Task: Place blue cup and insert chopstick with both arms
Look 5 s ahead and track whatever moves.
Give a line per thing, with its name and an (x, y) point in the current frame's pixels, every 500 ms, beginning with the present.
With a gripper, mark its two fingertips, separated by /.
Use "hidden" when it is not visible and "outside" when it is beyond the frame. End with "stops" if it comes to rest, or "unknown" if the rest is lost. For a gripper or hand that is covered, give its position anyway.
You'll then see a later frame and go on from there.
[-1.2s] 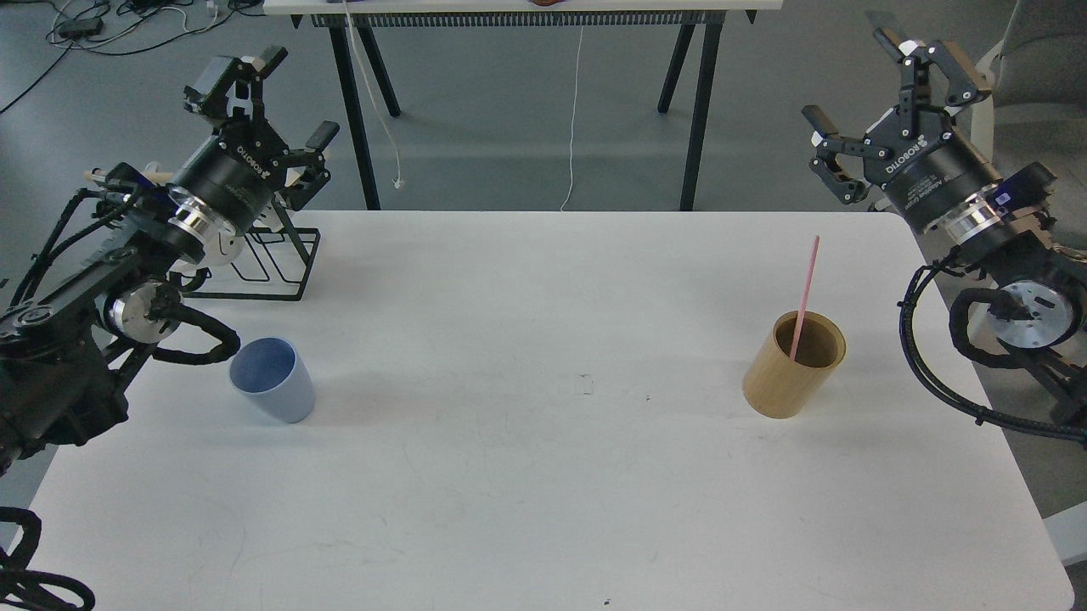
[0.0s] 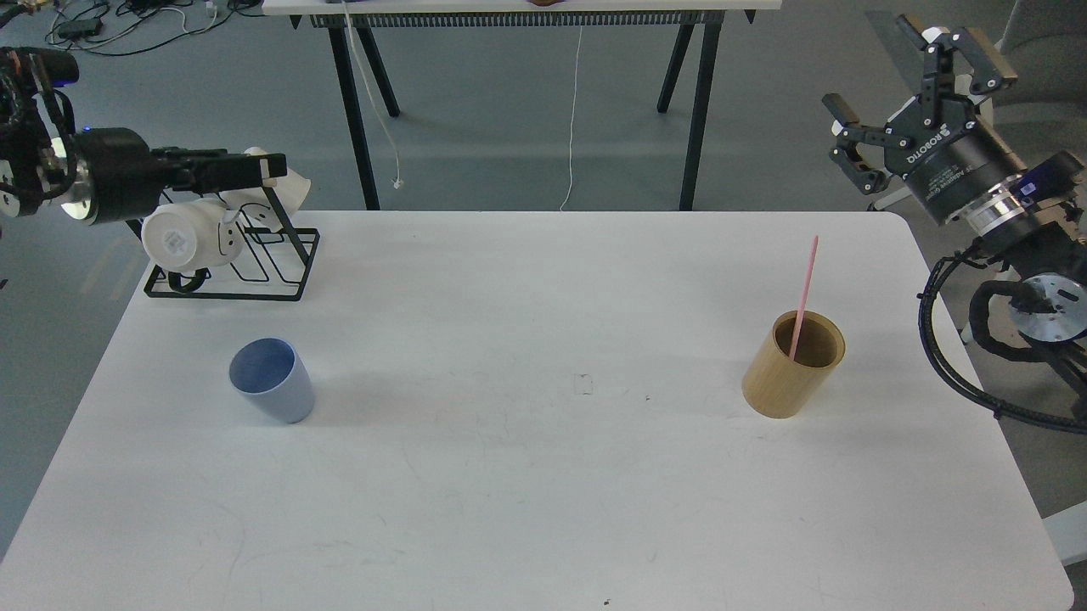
blue cup: (273, 378) (273, 378) (273, 378) (273, 378) (374, 328) (514, 259) (584, 339) (580, 360) stops
robot's left gripper: (272, 169)/(215, 161) (230, 332)/(173, 303) (250, 354)/(210, 333) (247, 359)/(246, 358) (283, 313)/(283, 313) (485, 222)/(485, 222) (573, 309)/(573, 309) (570, 329)/(567, 322) (580, 330)/(551, 289) (478, 76)/(444, 111) outside/(453, 58)
robot's right gripper: (903, 22)/(834, 94) (914, 26)/(845, 98) (911, 30)/(843, 102) (920, 34)/(851, 105) (925, 34)/(857, 105) (1085, 5)/(1006, 72) outside/(1020, 97) outside/(1018, 101) outside/(1013, 104) (979, 52)/(980, 105) (824, 230)/(868, 227)

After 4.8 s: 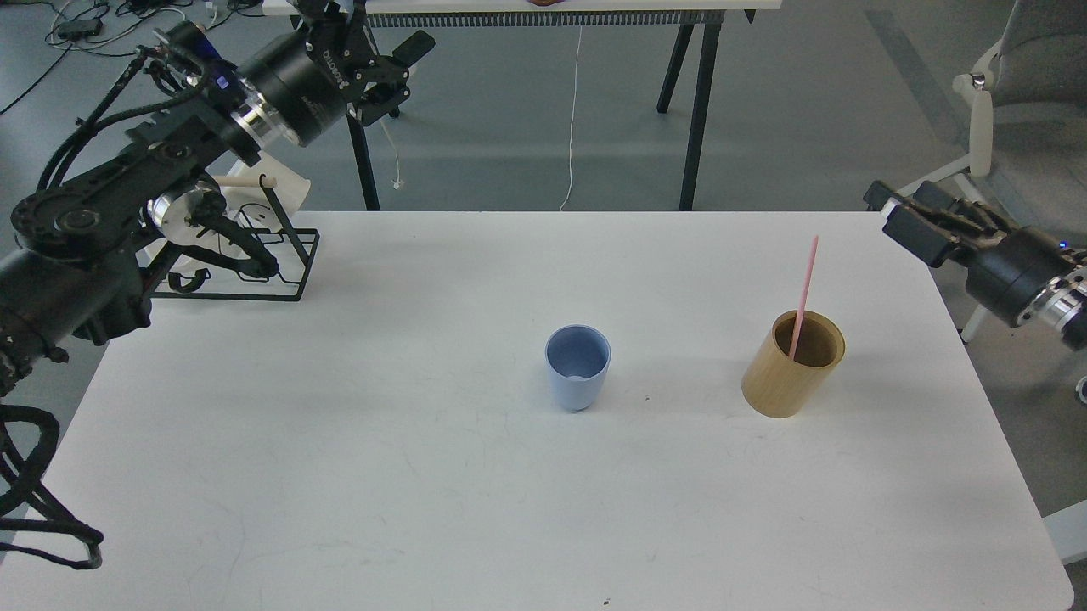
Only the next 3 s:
pink chopstick: (800, 317) (800, 317) (796, 316) (819, 282) (749, 164) (615, 214) (581, 277)
robot's left gripper: outside/(427, 44) (424, 6)/(444, 83) (409, 31)/(429, 105) (410, 50)/(430, 122) (394, 89)/(412, 156) (327, 154)/(343, 215) (323, 160)/(339, 220)
robot's right gripper: (879, 188)/(924, 187) (795, 248)/(826, 247) (785, 252)/(795, 252) (811, 230)/(811, 230) (857, 9)/(857, 9) (592, 144)/(592, 144) (574, 201)/(581, 198)

